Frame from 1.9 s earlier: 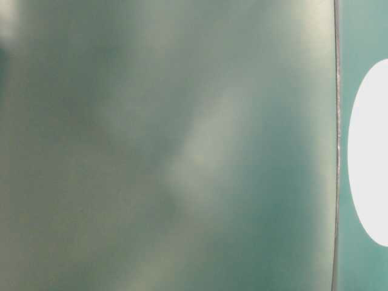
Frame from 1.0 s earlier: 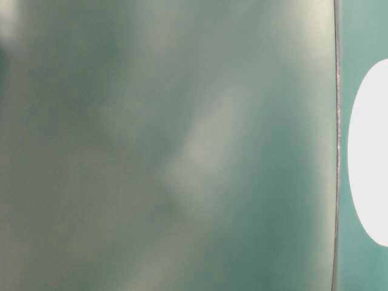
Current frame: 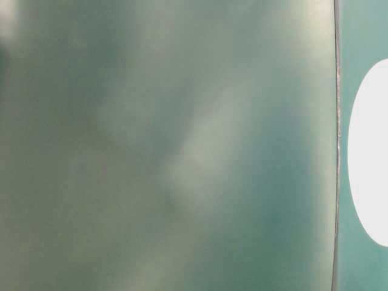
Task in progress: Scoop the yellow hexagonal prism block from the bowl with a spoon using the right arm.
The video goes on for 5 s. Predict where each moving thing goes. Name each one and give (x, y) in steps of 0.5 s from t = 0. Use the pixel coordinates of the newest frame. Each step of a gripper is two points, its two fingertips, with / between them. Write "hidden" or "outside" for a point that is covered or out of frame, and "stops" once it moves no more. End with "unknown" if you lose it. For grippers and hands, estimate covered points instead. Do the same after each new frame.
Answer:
red plastic spoon: hidden hidden (382, 27) (360, 37) (322, 54) (288, 69) (281, 79) (303, 93) (322, 104) (326, 102) (346, 98)
robot's right gripper: outside outside outside outside (270, 6)/(268, 24) (249, 18)/(251, 36) (241, 32)/(244, 47) (258, 60)/(263, 71) (280, 79)/(284, 87) (286, 79)/(286, 81) (308, 80)/(305, 83)

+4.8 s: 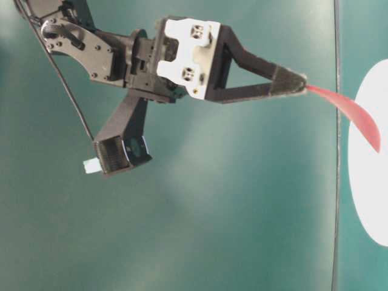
red plastic spoon: (335, 101) (366, 91) (374, 87) (380, 84) (383, 92) (384, 101) (384, 97) (385, 82) (367, 92) (314, 117) (311, 103)
robot's right gripper: (293, 81)/(292, 84) (332, 77)/(326, 81) (346, 76)/(338, 80) (358, 75)/(349, 80) (372, 85)/(361, 88) (378, 101)/(366, 102) outside/(381, 114) outside (386, 121)/(372, 119) (262, 123)/(263, 123) (265, 111)/(266, 112)

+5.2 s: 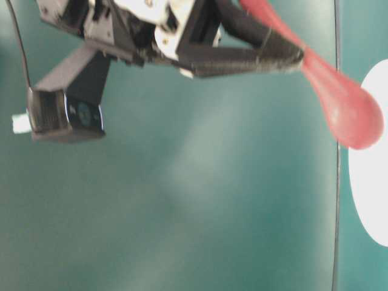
red plastic spoon: (327, 82) (363, 21) hidden hidden hidden hidden hidden hidden hidden hidden hidden
robot's right gripper: (281, 72)/(281, 80) outside outside outside outside outside outside outside outside outside outside

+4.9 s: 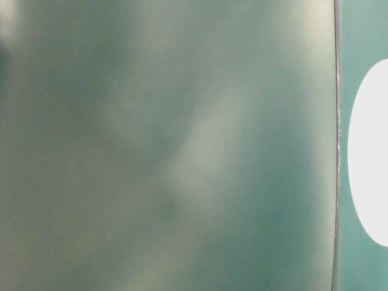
red plastic spoon: hidden hidden hidden hidden hidden hidden (314, 28) (269, 46) (273, 58) (323, 67) (334, 81)
robot's right gripper: outside outside outside outside outside outside outside (213, 0)/(218, 17) (226, 28)/(231, 38) (280, 51)/(275, 66) (292, 71)/(284, 86)

